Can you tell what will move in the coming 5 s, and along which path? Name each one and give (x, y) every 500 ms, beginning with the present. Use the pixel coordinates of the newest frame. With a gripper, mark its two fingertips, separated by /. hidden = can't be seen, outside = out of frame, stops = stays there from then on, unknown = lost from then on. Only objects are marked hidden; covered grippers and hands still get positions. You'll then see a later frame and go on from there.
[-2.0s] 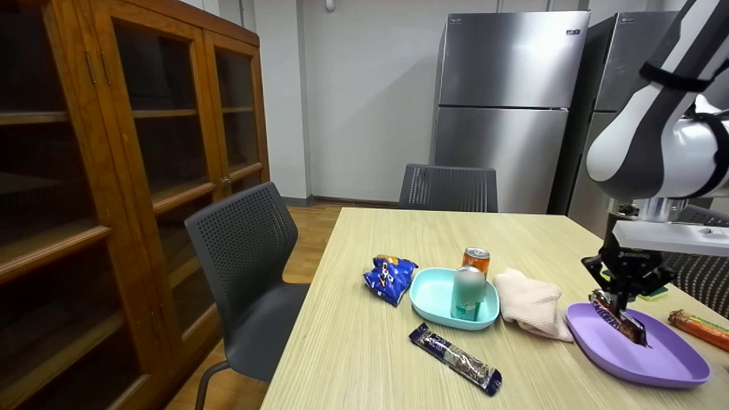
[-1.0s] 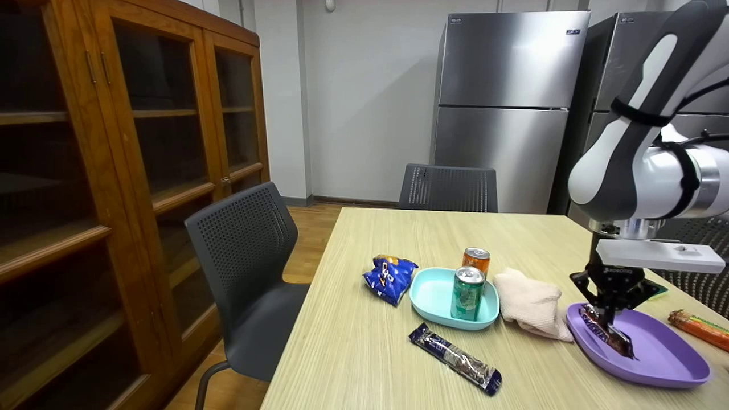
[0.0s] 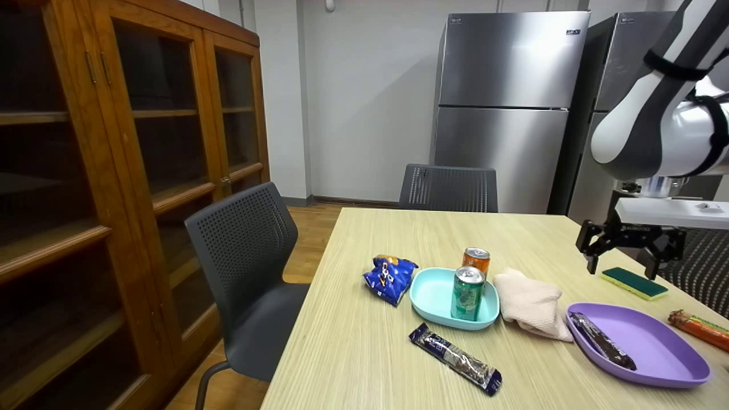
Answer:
orange snack bar: (705, 330) (705, 330) (705, 330) (705, 330) (705, 330) (705, 330) (705, 330) (705, 330) (706, 330) (712, 326) (723, 312)
gripper: (645, 276)/(593, 273) (683, 276)/(630, 277) (705, 274)/(662, 281) (703, 274)/(662, 282) (703, 277)/(665, 287) (722, 295)/(690, 307) (712, 303)/(693, 319) (709, 316)/(694, 333) (710, 325)/(701, 336) (718, 326)/(711, 334) outside/(727, 319)

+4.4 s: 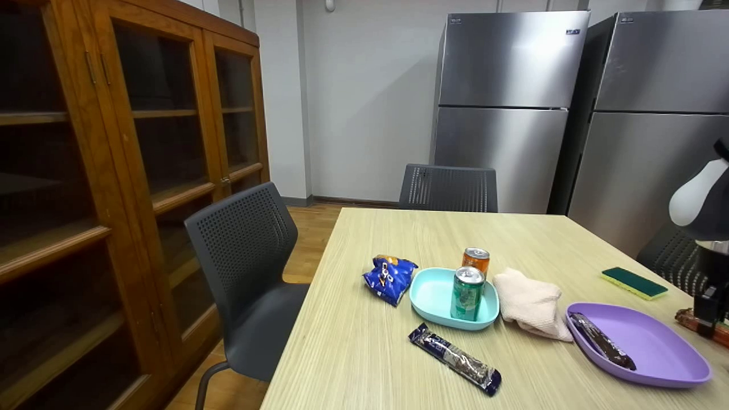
orange snack bar: (710, 329) (724, 314) (714, 303) (688, 302) (666, 306) (652, 315) (642, 325) (634, 333) stops
gripper: (713, 327)/(707, 335) outside/(728, 322) (718, 299)/(711, 309) (678, 293)/(675, 305) (643, 296)/(645, 308) (631, 301)/(637, 314) (627, 308)/(635, 322) (626, 305)/(639, 328) (637, 289)/(643, 315) (700, 285)/(685, 304) outside/(703, 323)

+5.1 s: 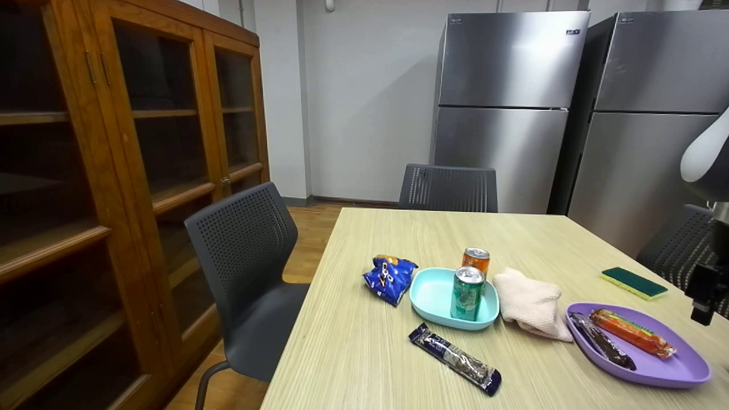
purple snack bar: hidden hidden hidden hidden hidden hidden hidden hidden hidden (727, 323) (707, 327)
gripper: outside/(704, 323) outside/(703, 323) outside/(704, 324) outside/(728, 350) outside/(723, 362) outside/(728, 368) outside outside outside outside (716, 328)/(710, 329)

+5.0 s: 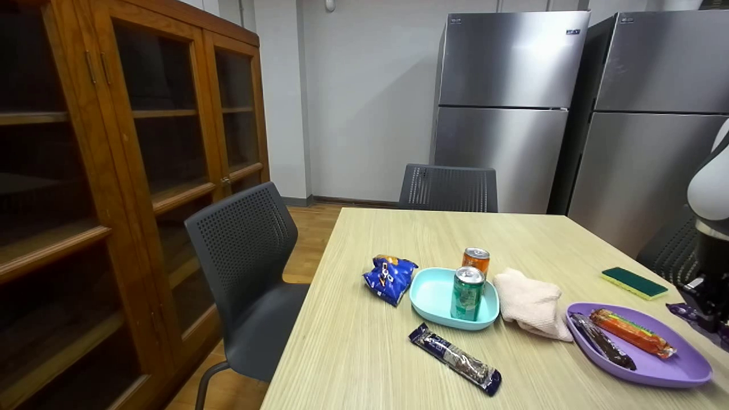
purple snack bar: (707, 327) (659, 332) (628, 337) (634, 340) (634, 344) stops
gripper: (716, 328)/(710, 329) (652, 325)/(648, 327) (617, 329)/(613, 331) (625, 333)/(622, 335) (632, 327)/(620, 334) (684, 311)/(653, 324) (700, 309)/(667, 324) (700, 310)/(667, 324) (700, 310)/(667, 324) (684, 306)/(653, 321) (639, 306)/(613, 324)

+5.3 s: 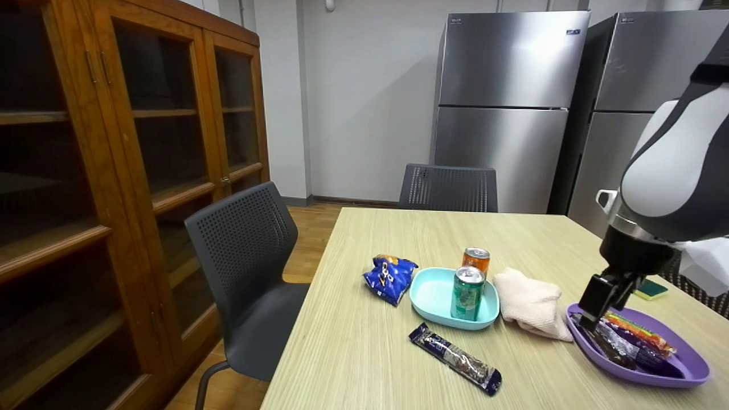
gripper: (611, 307)/(588, 328) (558, 307)/(540, 333) (519, 305)/(504, 335) (497, 307)/(481, 339) (482, 320)/(464, 353) (483, 320)/(464, 353) (483, 320)/(464, 352) (481, 322)/(464, 355) (467, 325)/(449, 359) (452, 336)/(434, 370) (453, 345)/(435, 379)

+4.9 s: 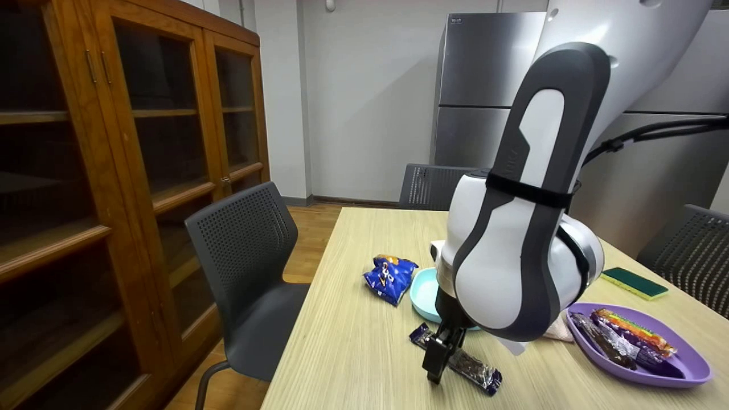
navy and silver snack bar: (456, 359) (456, 359) (455, 359) (453, 357) (452, 353) (451, 348) (451, 344) (497, 344) (550, 340) (586, 326) (597, 315)
gripper: (453, 344)/(435, 379) (454, 343)/(436, 378) (457, 343)/(441, 376) (449, 355)/(443, 368) (454, 346)/(450, 353) (445, 345)/(441, 353) (446, 343)/(443, 350) (487, 342)/(484, 349) (541, 339)/(537, 344) (581, 324)/(576, 327) (599, 313)/(593, 314)

